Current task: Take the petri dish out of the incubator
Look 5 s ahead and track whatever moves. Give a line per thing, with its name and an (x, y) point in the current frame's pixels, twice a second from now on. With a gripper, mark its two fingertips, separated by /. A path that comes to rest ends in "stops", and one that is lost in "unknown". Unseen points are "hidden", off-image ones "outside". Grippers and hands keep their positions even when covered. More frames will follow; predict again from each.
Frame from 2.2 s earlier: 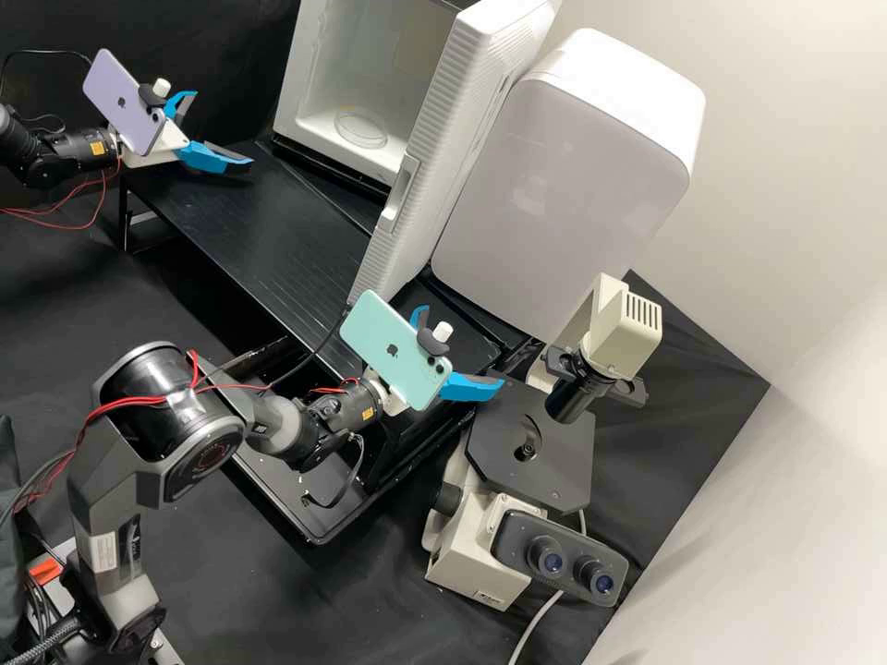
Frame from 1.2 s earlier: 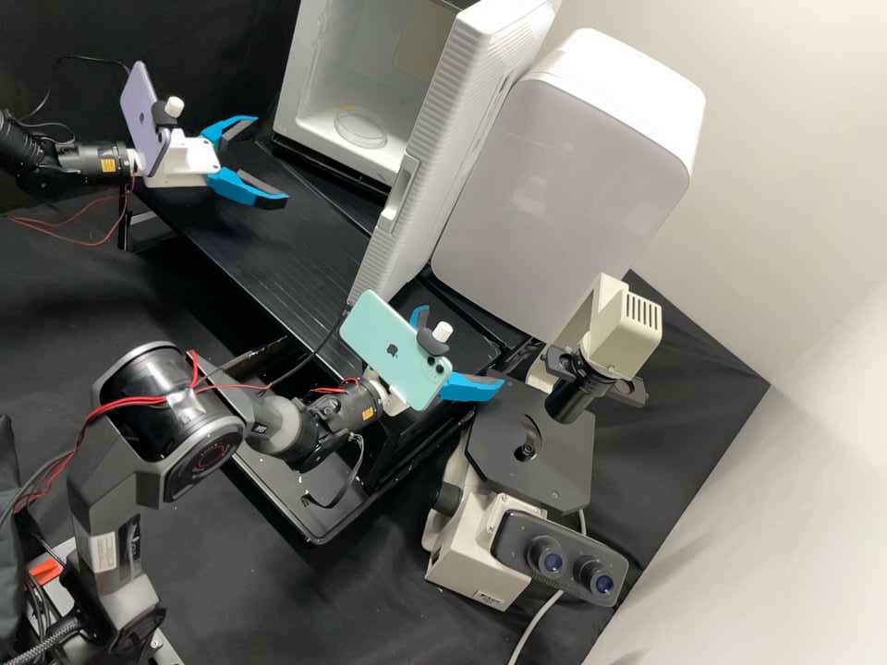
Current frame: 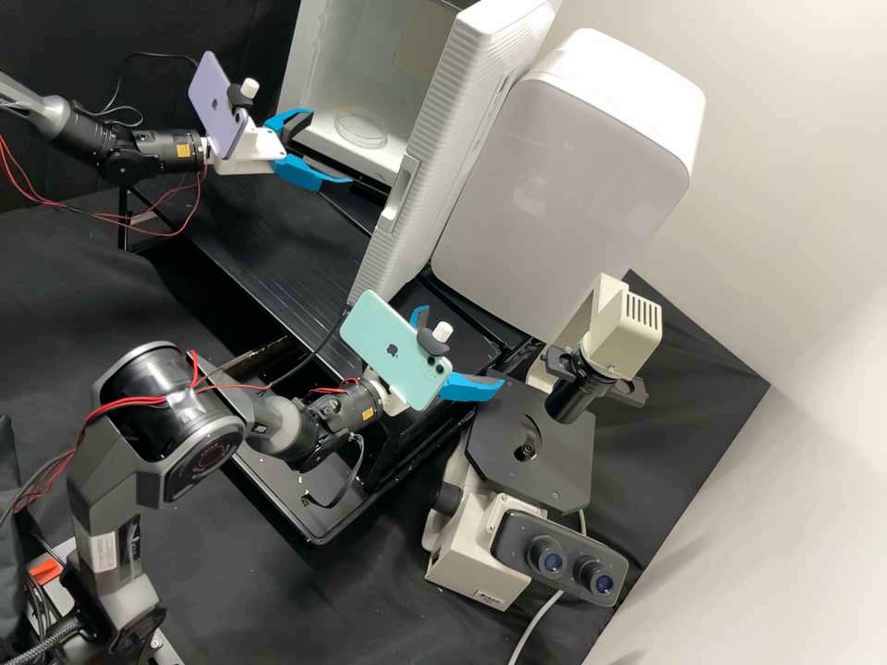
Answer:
left gripper: (313, 112)/(352, 180) (326, 114)/(364, 184) (321, 108)/(364, 175) (317, 102)/(367, 164) (323, 97)/(379, 153) (328, 93)/(385, 149) (331, 98)/(385, 157) (333, 94)/(388, 151) stops

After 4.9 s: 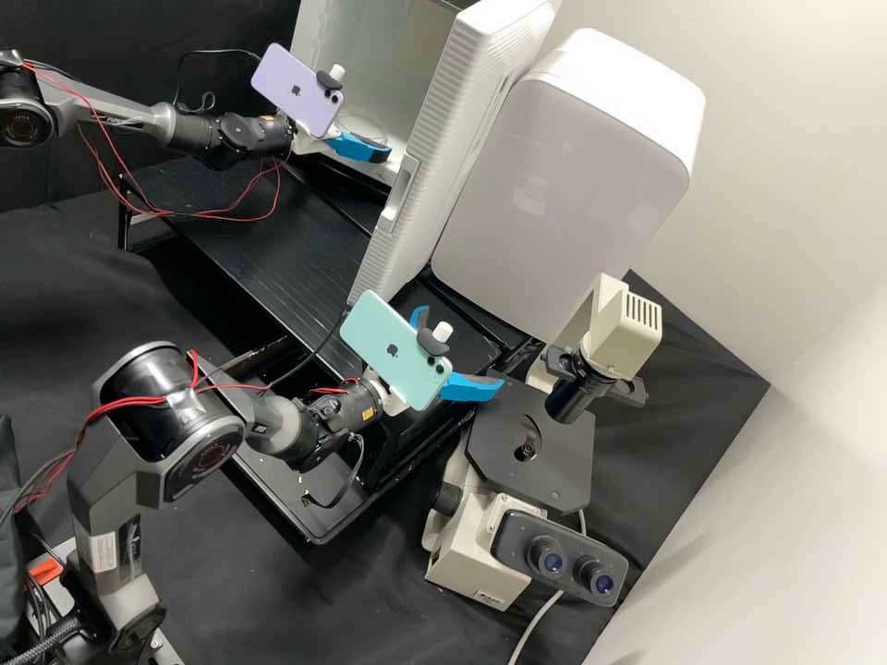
left gripper: (340, 96)/(391, 151) (341, 96)/(393, 151) (342, 97)/(395, 151) (342, 97)/(396, 150) (342, 97)/(396, 150) (343, 98)/(396, 150) (344, 98)/(396, 151) (345, 98)/(397, 151) (350, 103)/(394, 145) stops

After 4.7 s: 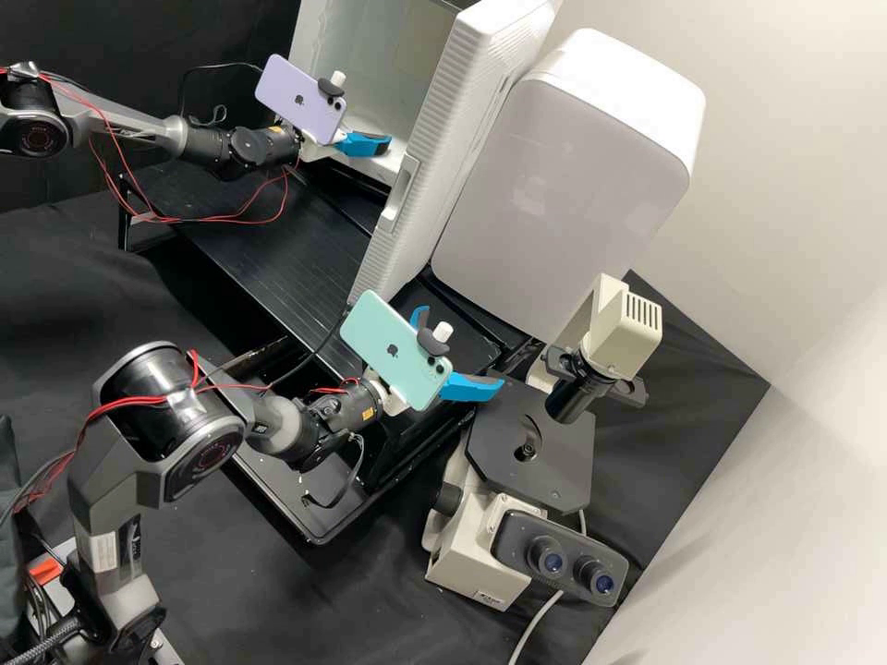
clear petri dish: (360, 127) (360, 127) (355, 134) (342, 150) (309, 165) (277, 183) (252, 238) (248, 240) (258, 230) (268, 222) (265, 223)
left gripper: (355, 108)/(391, 139) (355, 108)/(391, 139) (342, 112)/(384, 148) (328, 127)/(371, 167) (299, 138)/(336, 185) (270, 151)/(299, 204) (251, 205)/(268, 262) (247, 206)/(265, 260) (255, 198)/(276, 251) (263, 191)/(286, 244) (259, 186)/(286, 245)

